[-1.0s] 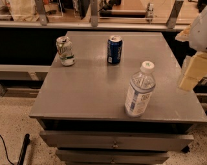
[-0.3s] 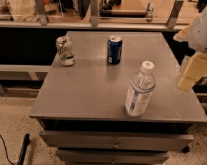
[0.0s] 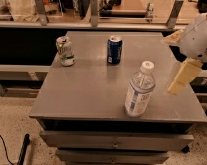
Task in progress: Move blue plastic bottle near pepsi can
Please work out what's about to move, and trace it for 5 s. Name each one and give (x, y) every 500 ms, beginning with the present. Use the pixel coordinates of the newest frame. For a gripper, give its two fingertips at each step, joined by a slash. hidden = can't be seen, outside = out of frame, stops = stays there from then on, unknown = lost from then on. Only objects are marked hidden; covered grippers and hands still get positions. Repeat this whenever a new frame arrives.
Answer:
clear plastic water bottle: (140, 91) (140, 91) (140, 90) (140, 87) (140, 82) (149, 57) (157, 32) (153, 26) (142, 36) (139, 39) (135, 42)
robot gripper with yellow fingers: (161, 41)/(168, 93) (139, 49)/(152, 104) (133, 59)/(144, 99) (132, 66)/(138, 90) (133, 64)/(138, 85) (144, 38)/(146, 59) (151, 14)/(152, 32) (147, 10)/(147, 25) (140, 20)/(137, 33) (136, 23)/(134, 36) (133, 26)/(130, 39)

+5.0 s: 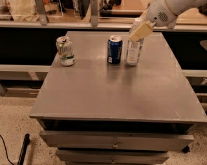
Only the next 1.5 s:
robot gripper with yellow fingers: (133, 26)/(130, 39) (138, 21)/(135, 41) (144, 16)/(140, 44) (147, 12)/(144, 45)

